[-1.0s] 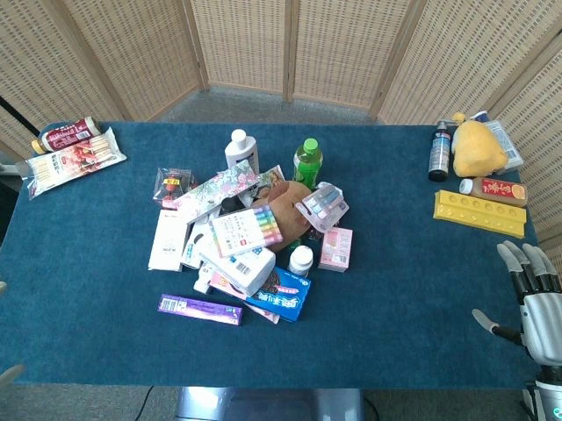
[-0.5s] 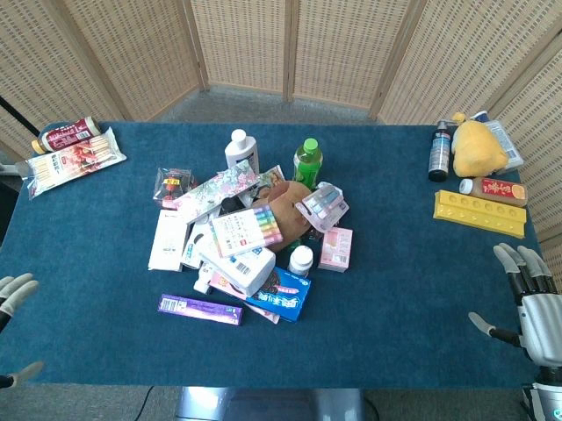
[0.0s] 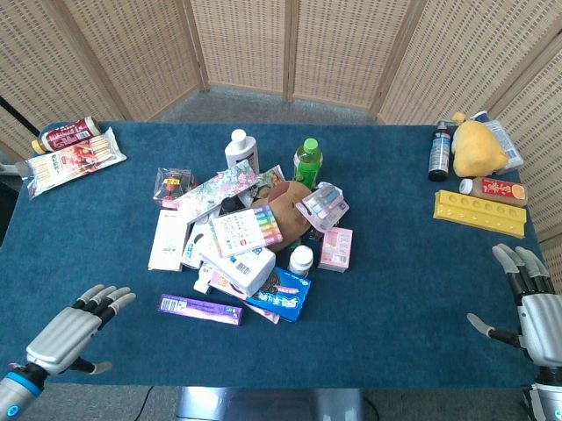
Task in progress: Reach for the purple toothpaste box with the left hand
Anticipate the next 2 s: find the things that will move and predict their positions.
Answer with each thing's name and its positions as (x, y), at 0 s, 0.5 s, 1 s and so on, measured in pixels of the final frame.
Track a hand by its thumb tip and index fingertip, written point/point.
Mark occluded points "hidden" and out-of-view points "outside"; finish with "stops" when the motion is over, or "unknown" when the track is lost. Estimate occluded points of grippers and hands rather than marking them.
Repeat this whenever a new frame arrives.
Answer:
purple toothpaste box: (200, 310) (200, 310) (200, 311) (194, 316) (184, 306)
left hand: (112, 365)/(134, 296) (147, 353)/(174, 291) (167, 341)/(189, 297) (173, 333)/(187, 302) (163, 321)/(170, 293)

